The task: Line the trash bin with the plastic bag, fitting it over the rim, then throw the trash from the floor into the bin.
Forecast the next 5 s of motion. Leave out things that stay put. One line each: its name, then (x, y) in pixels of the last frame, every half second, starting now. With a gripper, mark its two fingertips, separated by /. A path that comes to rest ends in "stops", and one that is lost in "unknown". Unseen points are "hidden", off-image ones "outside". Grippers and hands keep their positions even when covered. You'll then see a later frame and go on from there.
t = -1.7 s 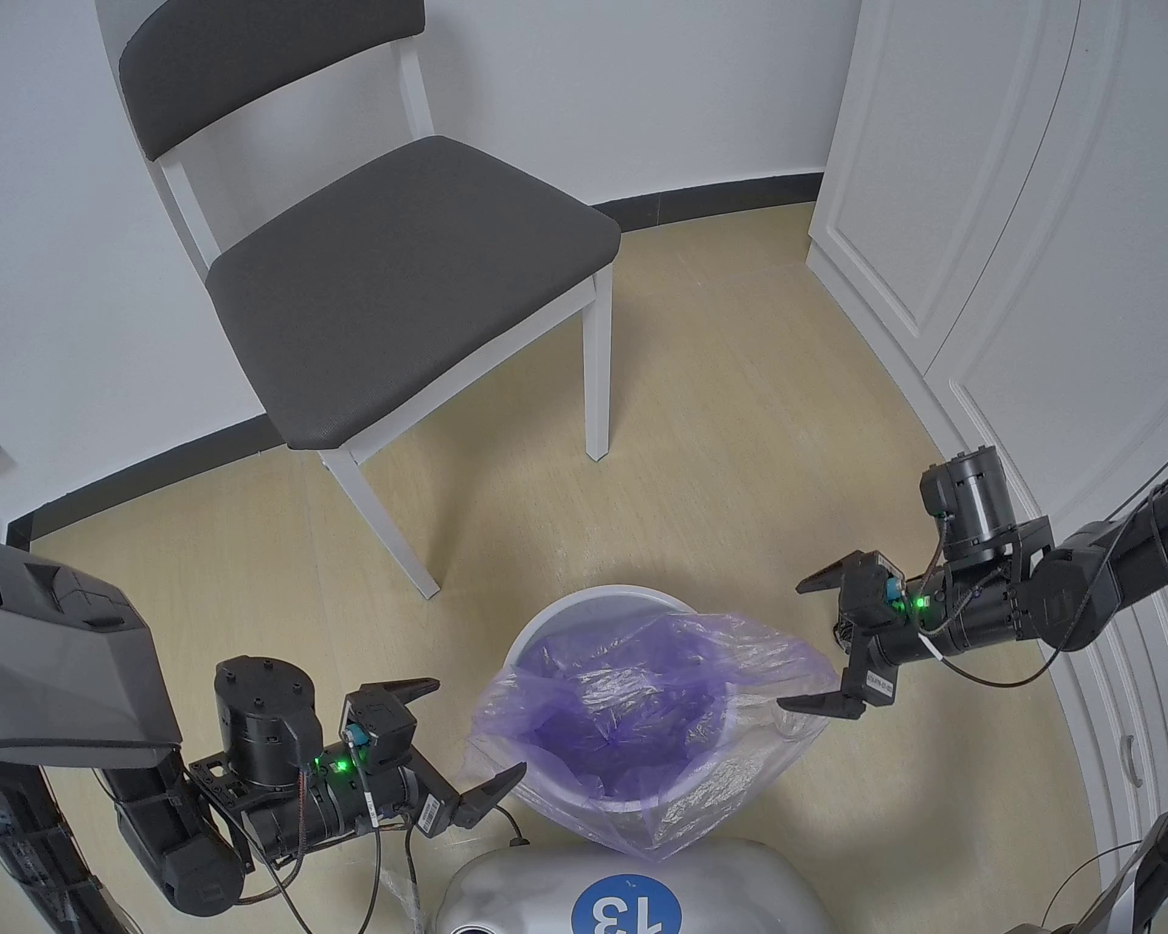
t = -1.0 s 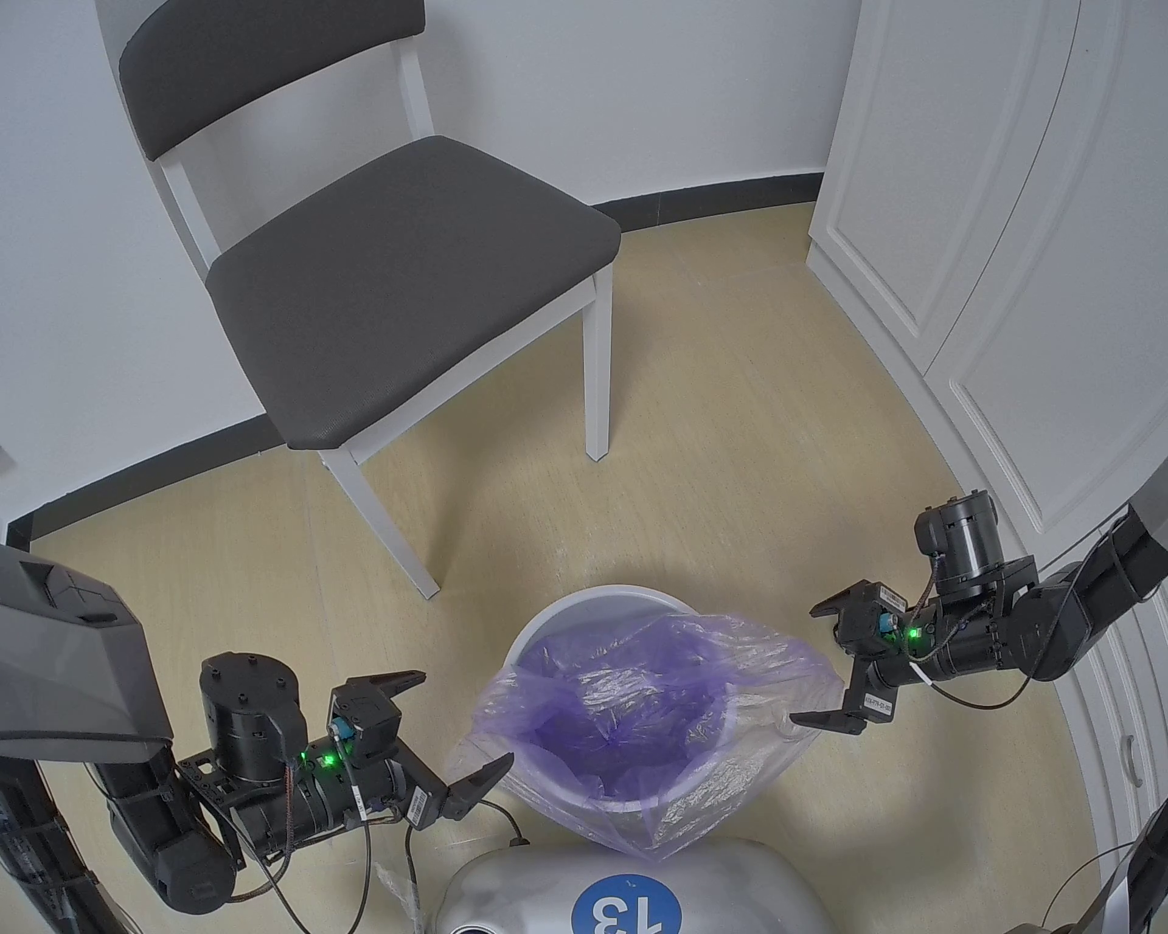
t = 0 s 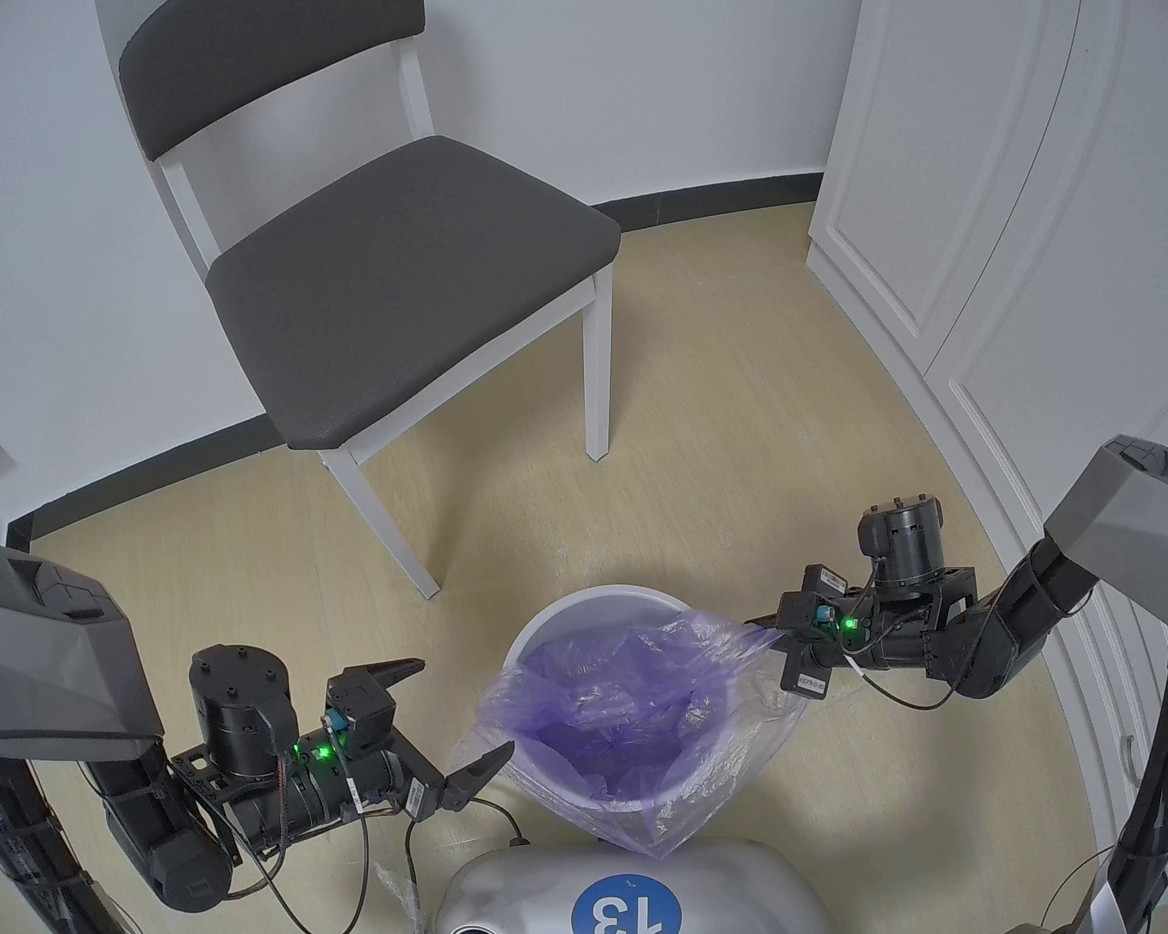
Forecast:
purple plastic bag: (637, 721) (642, 706) (644, 704) (642, 708) (631, 693) (625, 699) (626, 718) (629, 729) stops
robot's left gripper: (425, 672)/(509, 753) (423, 669)/(507, 750) (447, 713)/(524, 788) (490, 728)/(507, 742) (456, 693)/(460, 696) (431, 724)/(435, 727) (432, 734)/(436, 737) (432, 740)/(436, 742) (446, 733)/(450, 735) (445, 728)/(449, 731) (437, 737)/(441, 740)
robot's right gripper: (741, 635)/(742, 631) (737, 577)/(739, 573) (742, 596)/(743, 592) (745, 606)/(747, 602) (749, 577)/(751, 573) (789, 616)/(791, 612) (801, 688)/(803, 683) (807, 716)/(808, 712) (796, 771)/(829, 685) (798, 765)/(831, 665) (630, 701)/(684, 586)

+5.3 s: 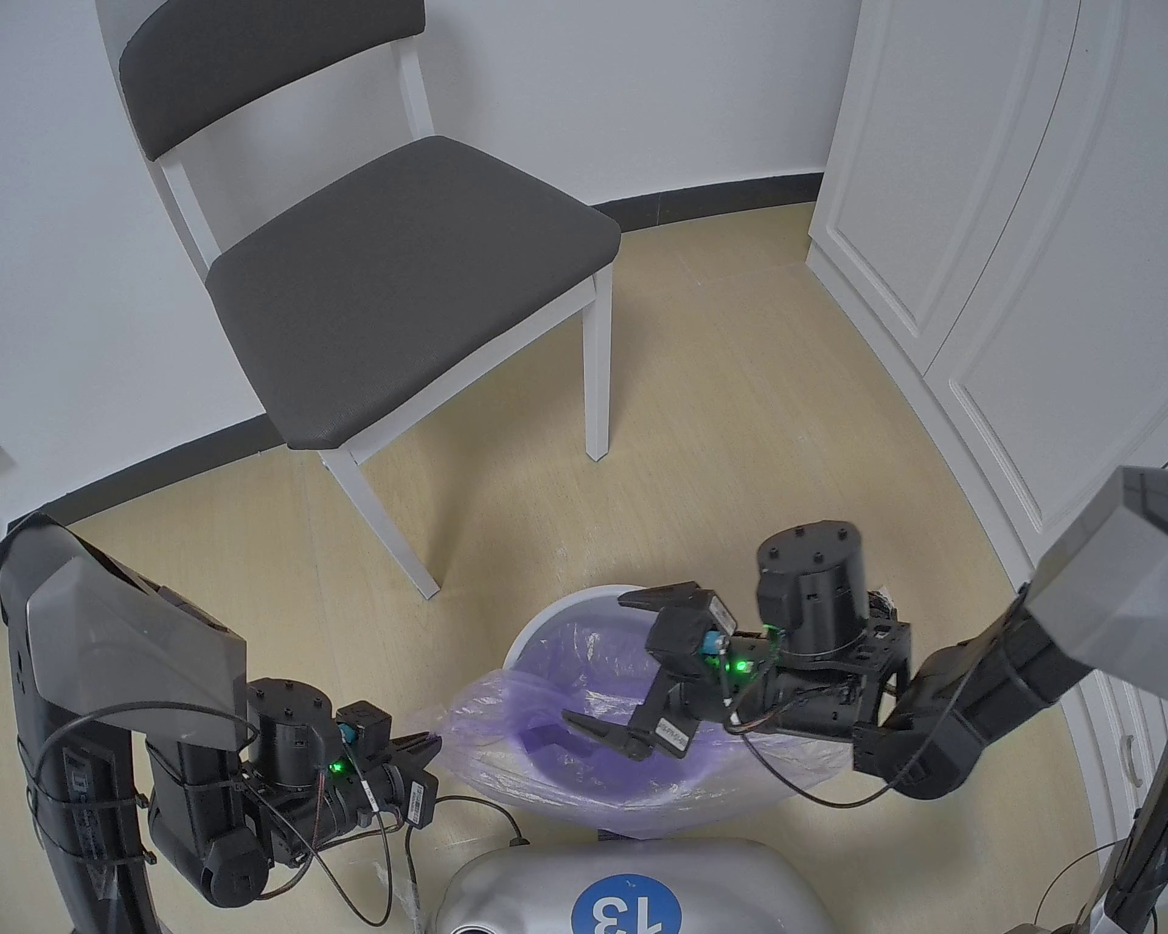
purple plastic bag: (631, 730) (630, 728) (630, 726) (630, 726) (630, 725) (631, 720) (631, 711) (631, 696) (631, 678) stops
robot's left gripper: (435, 745)/(439, 748) (389, 748)/(469, 798) (391, 763)/(470, 816) (392, 761)/(471, 814) (394, 766)/(473, 820) (396, 771)/(474, 824) (397, 773)/(475, 827) (392, 768)/(471, 820) (386, 763)/(464, 813) (385, 765)/(464, 814) (386, 752)/(465, 803)
robot's right gripper: (560, 713)/(614, 607) (568, 734)/(608, 640) (559, 717)/(580, 666) (574, 687)/(576, 682) (557, 747)/(589, 658) (565, 697)/(568, 688) (570, 646)/(571, 642) (590, 561)/(593, 557) (596, 489)/(599, 484) (567, 521)/(622, 444) (589, 507)/(650, 422)

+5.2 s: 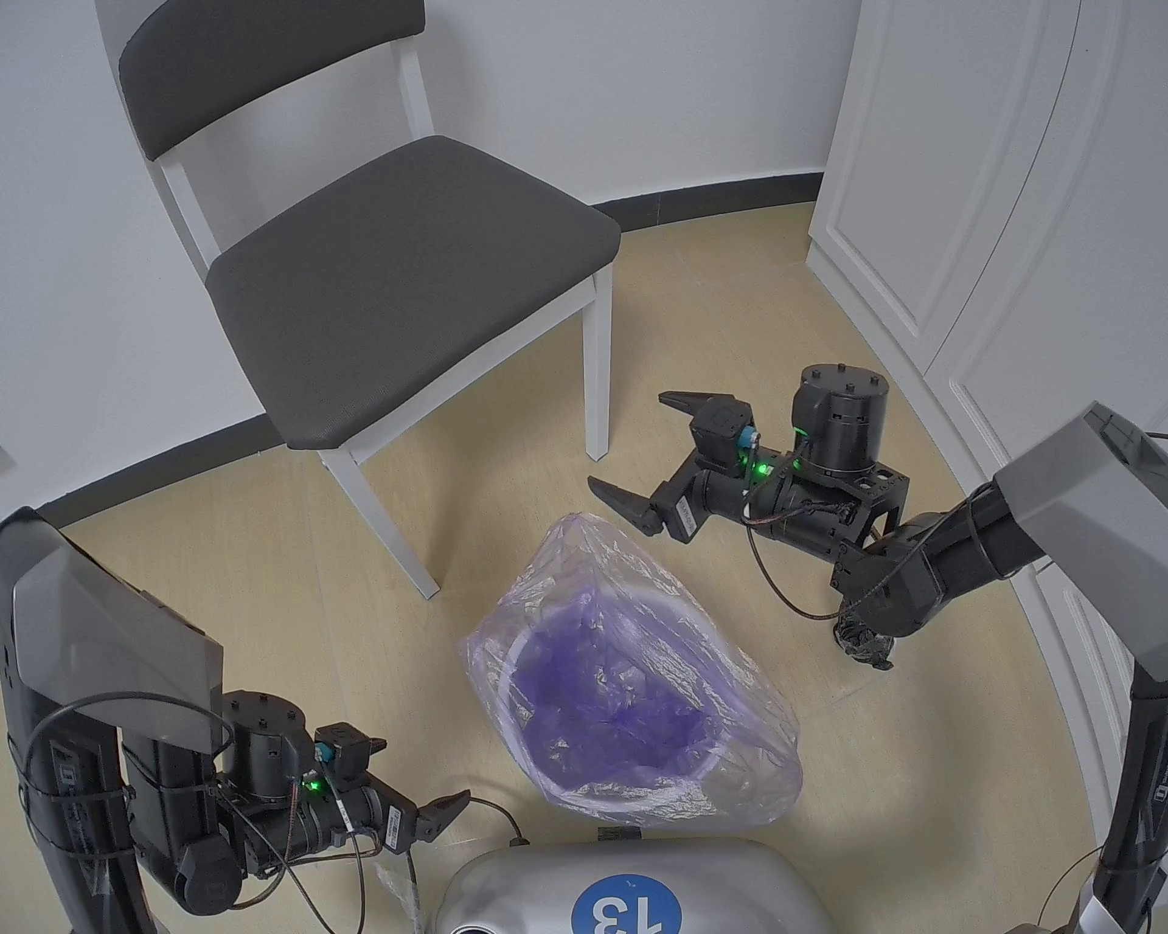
robot's left gripper: (388, 749)/(467, 801) (410, 710)/(492, 760) (452, 631)/(536, 669) (458, 570)/(542, 600) (440, 571)/(523, 598) (429, 556)/(510, 581) (422, 565)/(500, 588) (393, 564)/(472, 589) (378, 621)/(460, 654) (415, 670)/(492, 704) (414, 672)/(488, 702)
robot's right gripper: (592, 474)/(664, 398) (635, 512)/(716, 456) (649, 646)/(707, 560) (644, 684)/(689, 584) (664, 648)/(706, 555) (687, 579)/(738, 497) (701, 587)/(751, 515) (695, 564)/(753, 489) (743, 659)/(800, 576) (781, 709)/(834, 630) (756, 705)/(807, 633)

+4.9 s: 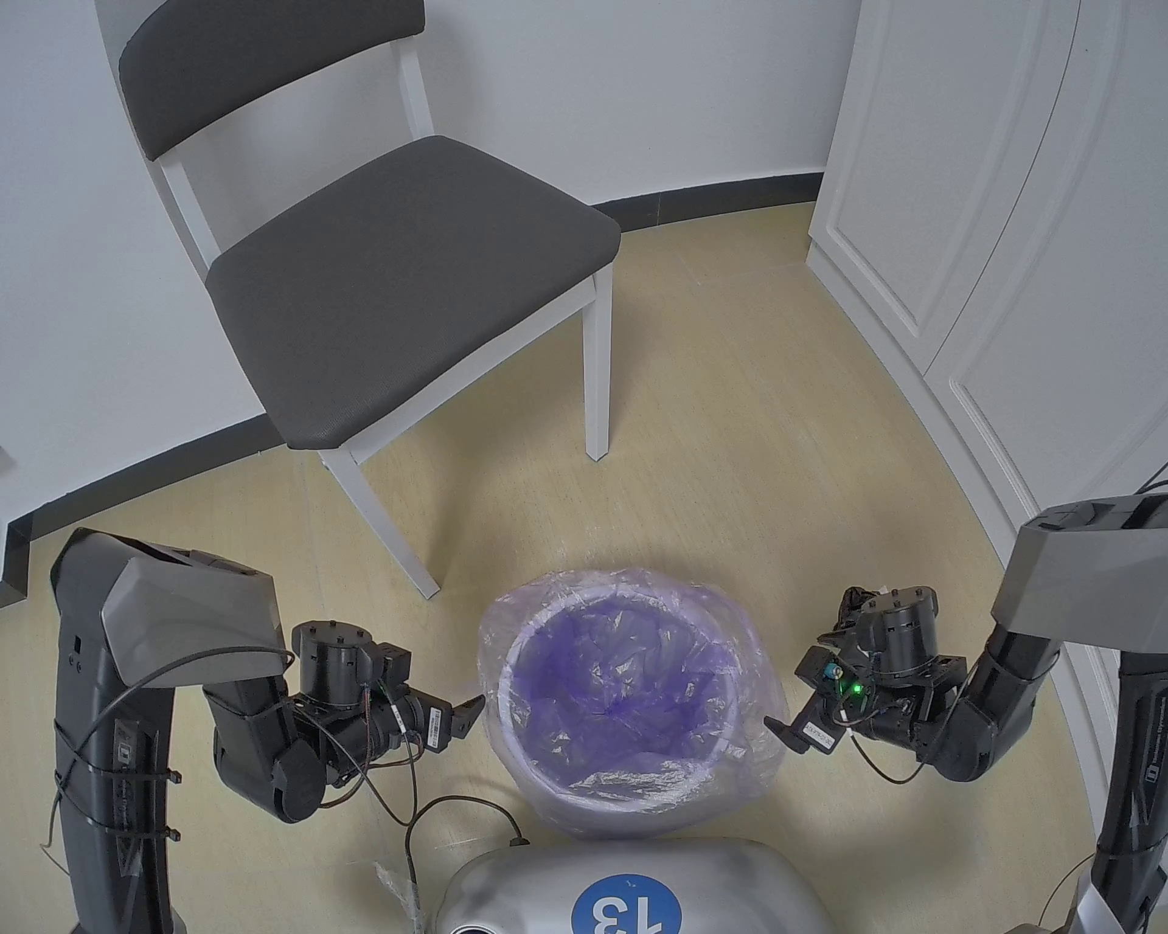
purple plastic bag: (628, 700) (620, 702) (620, 699) (624, 695) (616, 698) (607, 701) (599, 704) (604, 702) stops
robot's left gripper: (409, 673)/(484, 703) (425, 676)/(496, 705) (414, 682)/(485, 710) (368, 695)/(445, 726) (335, 698)/(416, 726) (321, 708)/(402, 725) (331, 727)/(413, 744) (330, 684)/(419, 709) (335, 675)/(429, 710) (339, 676)/(435, 713) (346, 687)/(442, 725)
robot's right gripper: (764, 713)/(815, 640) (751, 720)/(792, 651) (753, 712)/(792, 641) (797, 675)/(854, 601) (724, 632)/(791, 573) (712, 646)/(778, 595) (703, 659)/(769, 611) (757, 600)/(831, 548) (848, 627)/(916, 580) (842, 613)/(905, 583) (831, 638)/(891, 610)

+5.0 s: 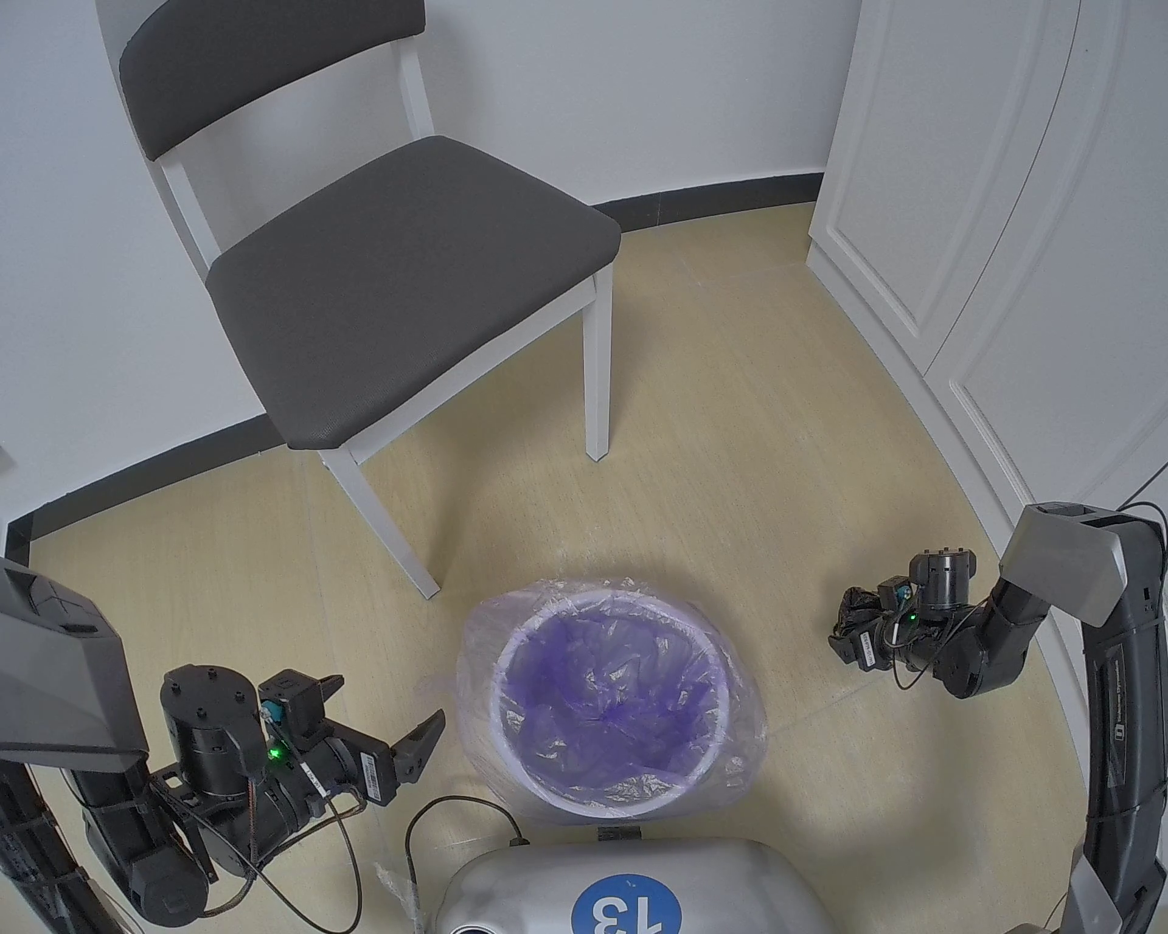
purple plastic bag: (608, 700) (608, 700) (608, 700) (608, 700) (608, 700) (608, 698) (609, 678) (607, 638) stops
white round trash bin: (610, 702) (610, 702) (610, 702) (610, 702) (610, 702) (610, 700) (611, 679) (608, 638) stops
crumpled black wrapper with white label: (865, 628) (854, 635) (844, 639) (843, 638) (842, 597) (821, 508) (732, 497) (671, 507) (615, 554) (604, 608) (591, 648)
robot's left gripper: (346, 687)/(442, 725) (346, 695)/(445, 732) (350, 699)/(449, 737) (353, 701)/(453, 740) (346, 691)/(447, 731) (316, 652)/(423, 695) (270, 598)/(385, 651) (253, 580)/(370, 634) (246, 575)/(363, 627) stops
robot's right gripper: (831, 638)/(891, 610) (834, 644)/(876, 622) (851, 634)/(854, 632) (849, 650)/(852, 649) (859, 581)/(862, 579) (828, 490)/(833, 488) (761, 480)/(767, 477) (684, 502)/(690, 499) (624, 546)/(630, 543) (614, 607)/(619, 605) (613, 625)/(618, 623)

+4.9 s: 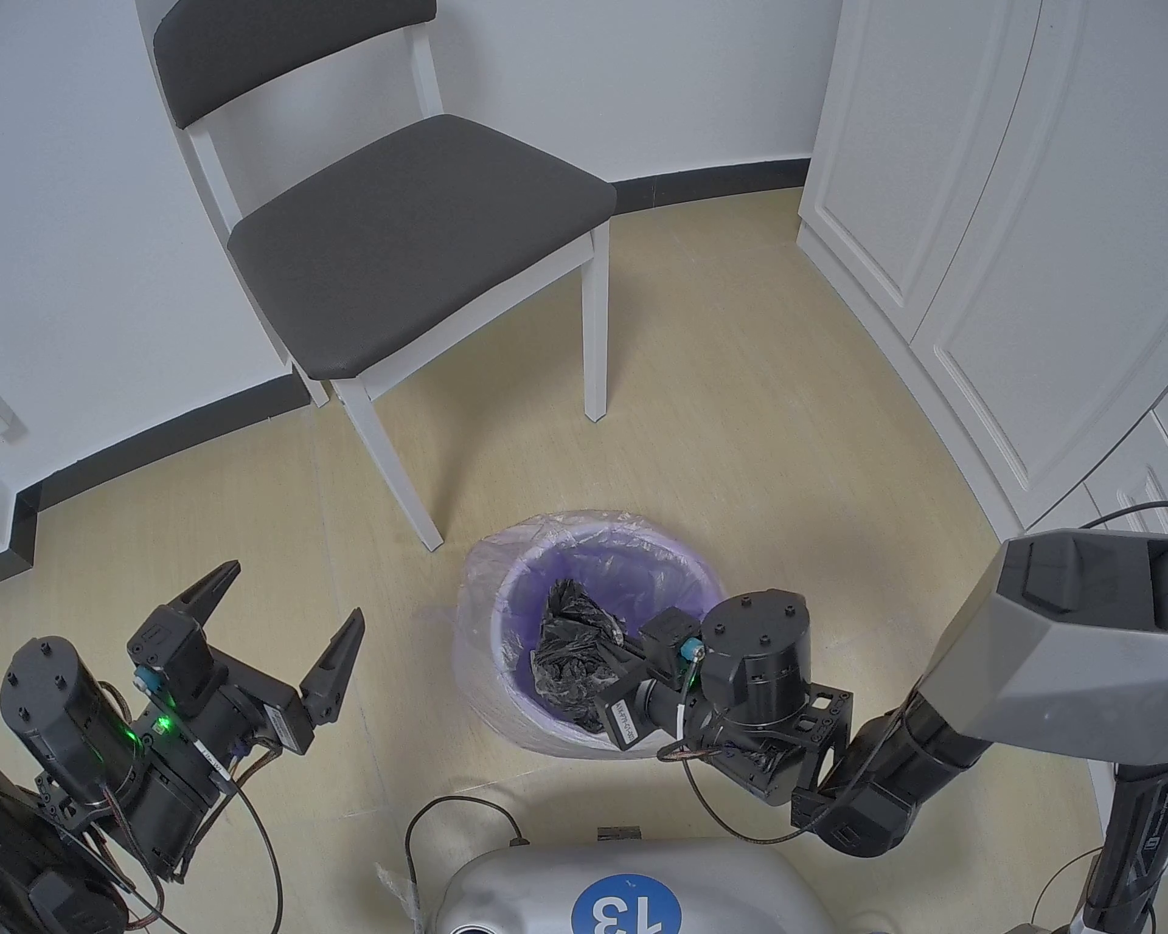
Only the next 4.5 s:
crumpled black wrapper with white label: (584, 653) (617, 626) (611, 635) (605, 644) (597, 653) (589, 662) stops
robot's left gripper: (243, 573)/(361, 625) (247, 582)/(364, 635) (251, 589)/(368, 644) (255, 595)/(370, 650) (255, 596)/(371, 652) (255, 598)/(371, 654) (257, 605)/(372, 661) (262, 613)/(376, 670) (266, 618)/(379, 675) (270, 622)/(383, 680)
robot's right gripper: (603, 639)/(608, 636) (628, 615)/(632, 613) (619, 632)/(624, 630) (609, 637)/(614, 635) (604, 638)/(623, 630) (579, 640)/(664, 606) (762, 651)/(833, 591) (770, 661)/(837, 606) (718, 638)/(782, 592) (708, 630)/(770, 590)

